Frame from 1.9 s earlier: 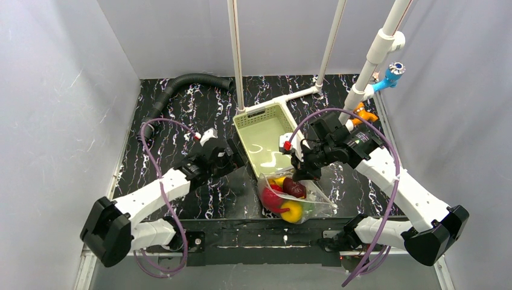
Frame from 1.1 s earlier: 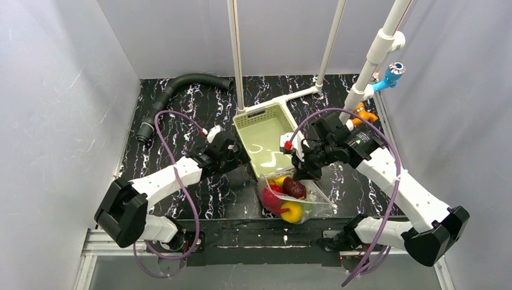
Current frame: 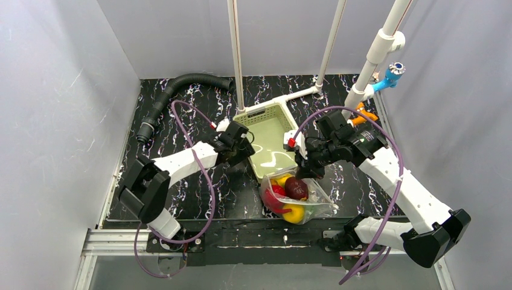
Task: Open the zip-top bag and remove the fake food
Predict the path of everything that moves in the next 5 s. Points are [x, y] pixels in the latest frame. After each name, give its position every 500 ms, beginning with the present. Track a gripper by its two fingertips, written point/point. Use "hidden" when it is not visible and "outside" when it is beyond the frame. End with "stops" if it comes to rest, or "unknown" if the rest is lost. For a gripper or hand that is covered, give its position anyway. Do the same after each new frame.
light green plastic basket: [268, 140] [249, 146] [210, 142] [201, 148] stops
clear zip-top bag: [296, 197] [298, 198] [290, 187] [276, 165] [277, 149] [279, 159] [280, 164] stops
dark red fake apple: [296, 188] [298, 190] [293, 179] [281, 158] [283, 142] [284, 159] [283, 168] [284, 173] stops
red fake pepper: [275, 198] [277, 199] [275, 194] [265, 174] [268, 157] [270, 163] [268, 166] [269, 171] stops
yellow fake lemon: [294, 213] [295, 215] [297, 200] [285, 174] [287, 160] [289, 165] hidden hidden hidden hidden hidden
robot's left gripper: [241, 159]/[251, 153] [228, 163]/[229, 162] [192, 168]/[193, 167] [183, 175]/[193, 162] [186, 167]/[204, 151] [215, 167]/[228, 161] [244, 181]/[255, 183] [252, 178]/[268, 184] [257, 175]/[274, 183] [261, 173]/[278, 178] [252, 171]/[269, 177]
robot's right gripper: [296, 176]/[296, 176] [297, 176]/[297, 176] [288, 164]/[288, 164] [276, 137]/[276, 137] [280, 122]/[280, 122] [277, 154]/[277, 154] [271, 156]/[271, 156] stops

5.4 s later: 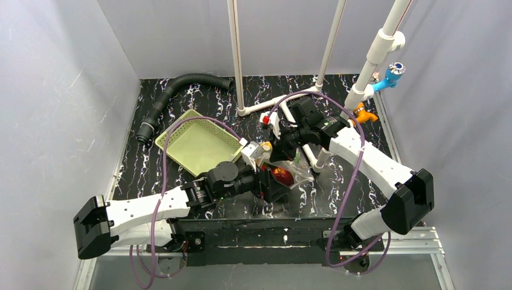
dark red fake apple: [282, 176] [282, 176] [281, 176] [280, 176] [279, 177] [278, 178] [277, 178] [275, 178] [273, 179] stops
robot's left gripper: [276, 178]/[290, 188] [275, 176]/[290, 185] [271, 173]/[287, 179] [267, 172]/[286, 176] [269, 171]/[288, 175] [269, 174]/[285, 177] [267, 174]/[283, 177] [266, 171]/[282, 174] [263, 173]/[278, 175] stops

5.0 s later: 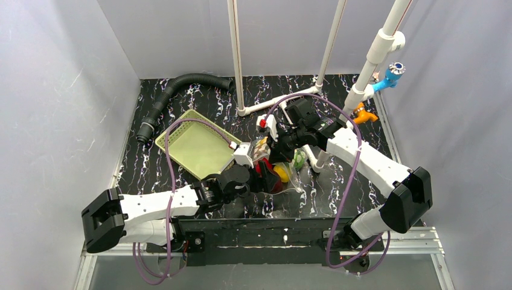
dark red fake apple: [271, 181] [270, 181] [269, 183] [251, 185] [230, 171] [220, 162] [216, 159] [211, 158] [210, 160] [209, 160] [208, 152]
robot's left gripper: [262, 175]/[277, 176] [261, 174]/[276, 176] [258, 175]/[272, 177] [240, 176]/[254, 180] [216, 162]/[232, 163] [203, 155]/[219, 153] [202, 153]/[216, 149] [200, 154]/[214, 148] [199, 157]/[213, 151] [197, 158]/[213, 150] [194, 159]/[214, 149]

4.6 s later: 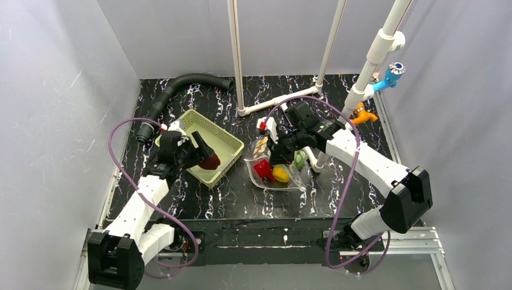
dark red fake apple: [209, 160] [208, 150] [202, 142] [193, 141] [185, 140] stops
robot's left gripper: [198, 158]/[212, 150] [194, 159]/[214, 149] [195, 158]/[214, 149] [201, 158]/[217, 149] [208, 163]/[222, 154] [220, 168]/[233, 161] [228, 171]/[242, 166] [234, 174]/[248, 171] [240, 179]/[253, 178] [247, 183]/[261, 185] [254, 188]/[269, 191]

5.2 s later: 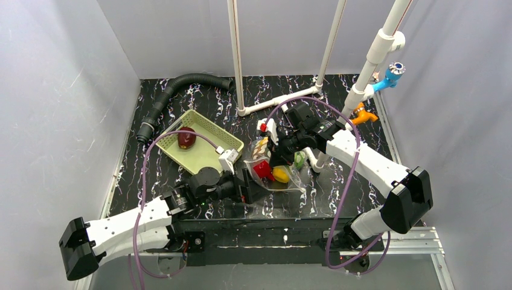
robot's left gripper: [255, 188]/[270, 191] [260, 189]/[276, 192] [260, 187]/[278, 189] [258, 184]/[276, 185] [258, 182]/[275, 184] [260, 174]/[277, 179] [256, 174]/[273, 178] [256, 163]/[271, 169] [253, 160]/[265, 165] [251, 158]/[271, 167] [253, 155]/[272, 164]

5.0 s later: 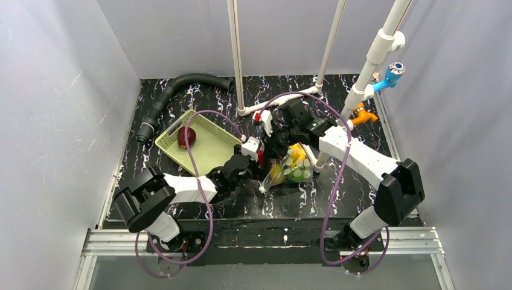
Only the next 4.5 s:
robot's left gripper: [252, 157]/[271, 165] [257, 152]/[275, 161] [263, 154]/[270, 157] [261, 152]/[263, 153] [253, 159]/[263, 163] [252, 160]/[268, 165] [250, 158]/[269, 165] [249, 157]/[269, 164] [252, 154]/[271, 163] [256, 146]/[275, 156]
robot's right gripper: [263, 157]/[263, 157] [265, 155]/[265, 155] [267, 151]/[267, 151] [264, 160]/[264, 160] [264, 163]/[264, 163] [264, 163]/[264, 163] [265, 164]/[265, 164] [265, 164]/[265, 164] [268, 164]/[268, 164] [275, 160]/[276, 159]

